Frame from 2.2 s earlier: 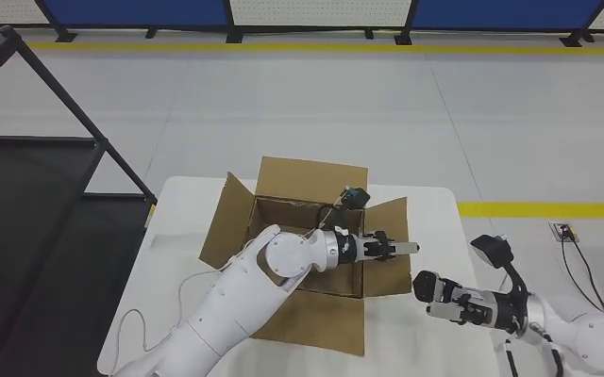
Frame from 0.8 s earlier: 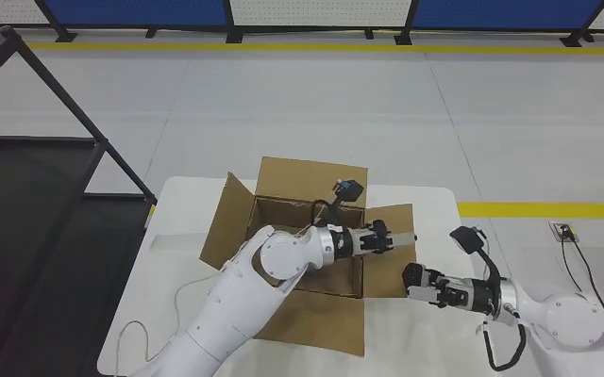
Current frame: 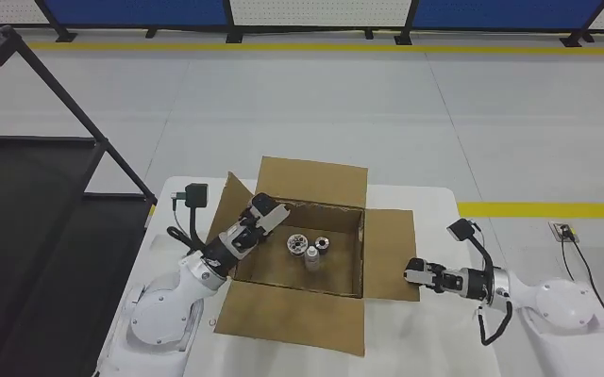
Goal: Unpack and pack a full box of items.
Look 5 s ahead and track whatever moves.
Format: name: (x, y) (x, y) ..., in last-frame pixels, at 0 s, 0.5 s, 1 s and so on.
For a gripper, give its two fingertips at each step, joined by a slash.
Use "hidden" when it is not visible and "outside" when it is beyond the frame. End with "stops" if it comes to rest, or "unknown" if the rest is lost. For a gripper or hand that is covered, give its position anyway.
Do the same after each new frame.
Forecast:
white plastic bottle: (311, 258) (311, 258) (311, 258) (311, 258) (311, 258) (311, 258) (311, 258) (368, 239) (425, 220) (459, 215) (459, 233)
robot's left gripper: (270, 200)/(286, 210) (230, 190)/(228, 190) (203, 189)/(188, 185) (186, 193)/(164, 190) (168, 215)/(138, 218) stops
robot's right gripper: (406, 277)/(409, 270) (387, 280)/(402, 272) (377, 283)/(399, 275) (354, 274)/(385, 248) (303, 273)/(342, 241) (298, 266)/(336, 242) (306, 262)/(314, 256) (302, 243)/(310, 237) (384, 213)/(395, 209) (465, 218)/(476, 219) (460, 249)/(470, 252)

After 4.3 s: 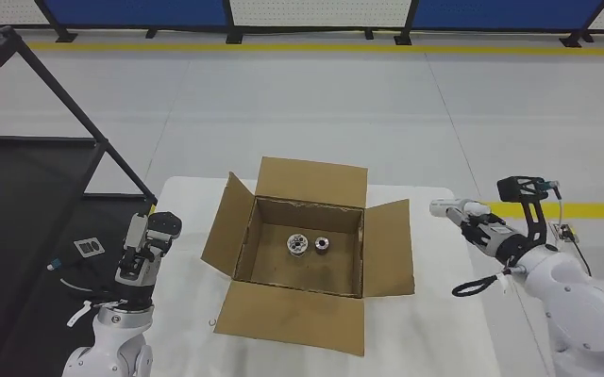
white plastic bottle: (459, 208) (459, 226) (459, 244) (460, 254) stops
small metal cylinder: (322, 245) (322, 245) (322, 245) (322, 245) (322, 245) (322, 245) (322, 245) (322, 245) (318, 241) (321, 227) (380, 246)
robot's left gripper: (168, 215)/(138, 218) (168, 215)/(138, 218) (168, 215)/(138, 218) (168, 215)/(138, 218) (158, 219)/(122, 223) (144, 225)/(103, 228) stops
robot's right gripper: (451, 210)/(463, 210) (465, 239)/(476, 242) (452, 252)/(471, 257) (438, 233)/(484, 241) (356, 266)/(403, 227) (301, 270)/(341, 236) (300, 253)/(339, 227) (306, 255)/(341, 232) (310, 246)/(317, 241) (314, 232)/(323, 227) (412, 218)/(424, 213)

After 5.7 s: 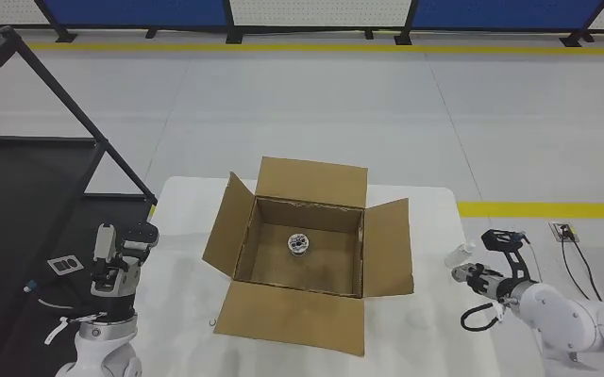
small metal cylinder: (462, 273) (448, 283) (447, 282) (446, 282) (446, 282) hidden hidden (446, 282) stops
robot's left gripper: (144, 225)/(103, 228) (144, 225)/(103, 228) (144, 225)/(103, 228) (144, 225)/(103, 228) (144, 225)/(103, 228) (144, 225)/(103, 228) (128, 242)/(77, 252) (130, 244)/(75, 254) (134, 242)/(81, 252) (127, 245)/(71, 255) (127, 245)/(72, 255)
robot's right gripper: (460, 272)/(471, 273) (446, 282)/(455, 283) (445, 281)/(455, 282) (439, 281)/(461, 284) (440, 257)/(480, 259) (378, 271)/(434, 234) (287, 273)/(334, 233) (273, 262)/(317, 228) (276, 265)/(320, 234) (280, 257)/(323, 233) (280, 256)/(315, 237)

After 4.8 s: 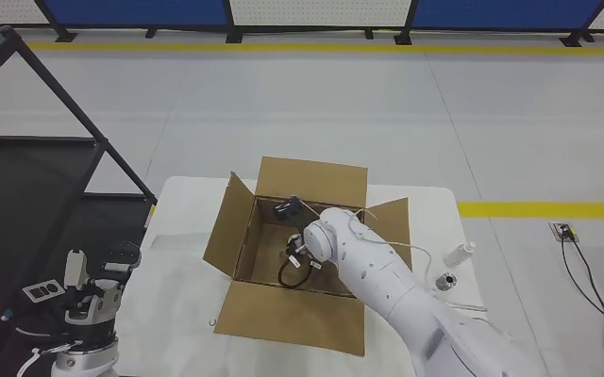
large perforated metal part: (297, 245) (296, 245) (291, 239) (284, 232) (281, 231) (281, 232) (300, 237) (368, 262) (459, 300) (452, 304) (449, 307)
robot's right gripper: (279, 257)/(320, 234) (290, 251)/(305, 243) (286, 245)/(300, 235) (279, 240)/(292, 229) (275, 239)/(288, 227) (278, 242)/(291, 229) (281, 241)/(294, 226) (389, 262)/(407, 246) (455, 309)/(473, 303) (445, 311)/(462, 308) (444, 310)/(461, 309)

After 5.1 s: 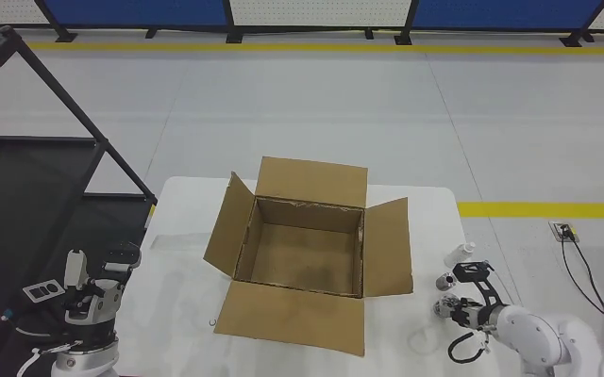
robot's right gripper: (442, 311)/(461, 309) (427, 303)/(474, 298) (420, 292)/(445, 279) (406, 257)/(428, 255) (395, 247)/(406, 247) (392, 242)/(393, 242) (385, 235)/(396, 235) (416, 255)/(450, 245) (426, 275)/(464, 258) (446, 300)/(491, 279) (435, 325)/(477, 306)

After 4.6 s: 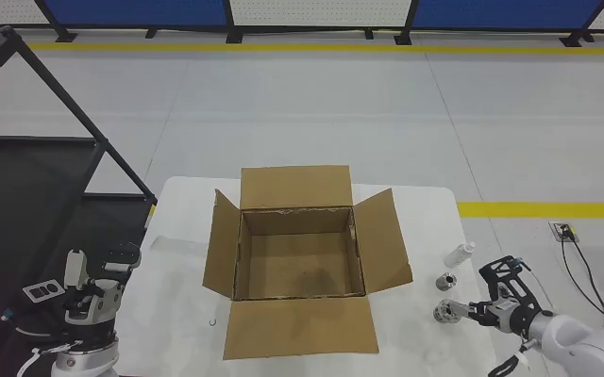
large perforated metal part: (447, 312) (447, 312) (451, 303) (447, 270) (428, 247) (388, 238) (306, 227) (300, 246) (301, 249) (301, 250) hidden
robot's right gripper: (448, 308)/(495, 288) (433, 325)/(476, 307) (440, 315)/(458, 307) (446, 270)/(465, 262) (423, 253)/(443, 245) (373, 243)/(391, 231) (295, 236)/(311, 224) (293, 254)/(308, 245) (280, 260)/(318, 237) (272, 256)/(310, 230) (262, 255)/(302, 222)

